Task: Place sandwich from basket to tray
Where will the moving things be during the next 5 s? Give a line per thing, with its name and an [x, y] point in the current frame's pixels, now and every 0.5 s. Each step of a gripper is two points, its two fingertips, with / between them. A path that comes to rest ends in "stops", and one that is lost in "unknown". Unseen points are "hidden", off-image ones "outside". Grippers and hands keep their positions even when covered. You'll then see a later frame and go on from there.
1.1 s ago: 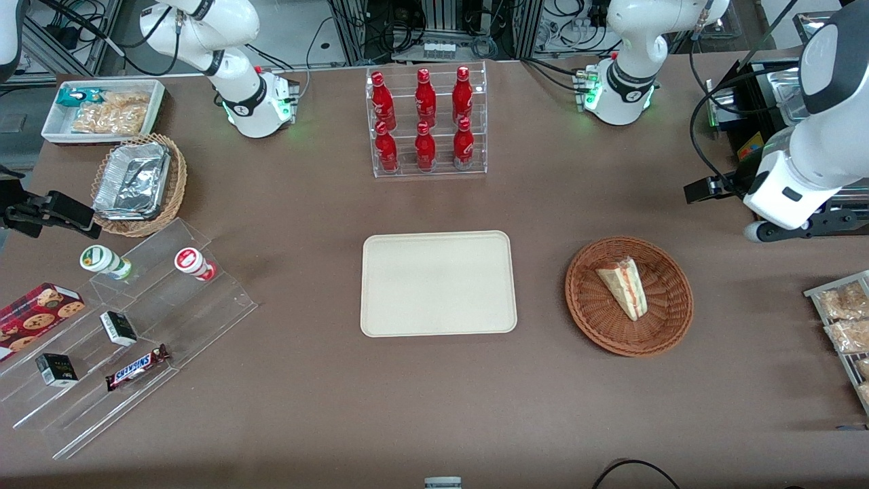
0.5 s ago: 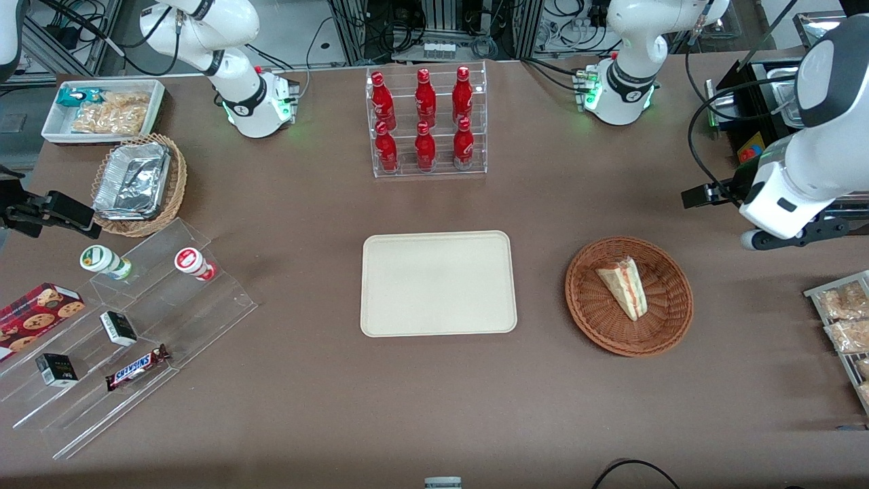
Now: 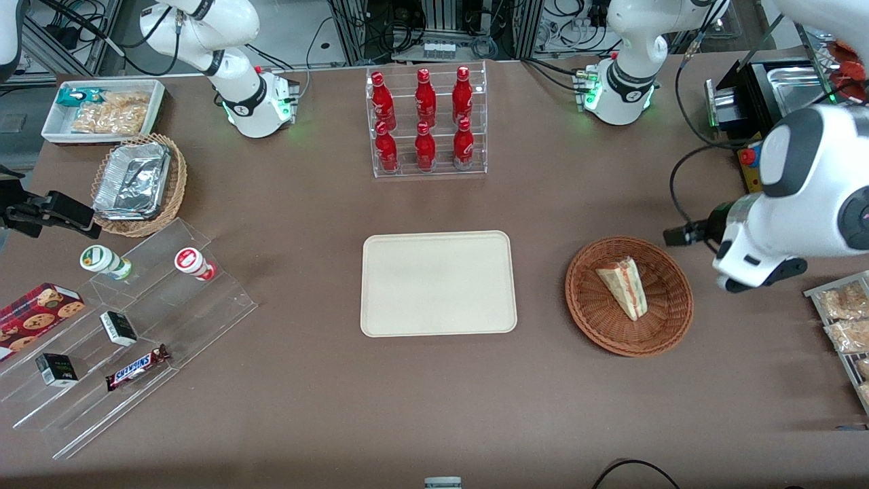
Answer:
triangular sandwich: [623, 288] [623, 288] [623, 288] [614, 290] [597, 295] [515, 288] [455, 284] [434, 280] hidden [432, 278] [432, 278]
gripper: [669, 235]/[713, 221] [637, 290]/[667, 265] [605, 289]/[632, 266] [616, 282]/[628, 273] [592, 276]/[599, 274] [510, 265]/[516, 264] [450, 266]/[457, 265] [427, 265]/[445, 262] [447, 286]/[485, 275] [542, 276]/[587, 259] [694, 218]/[750, 212]

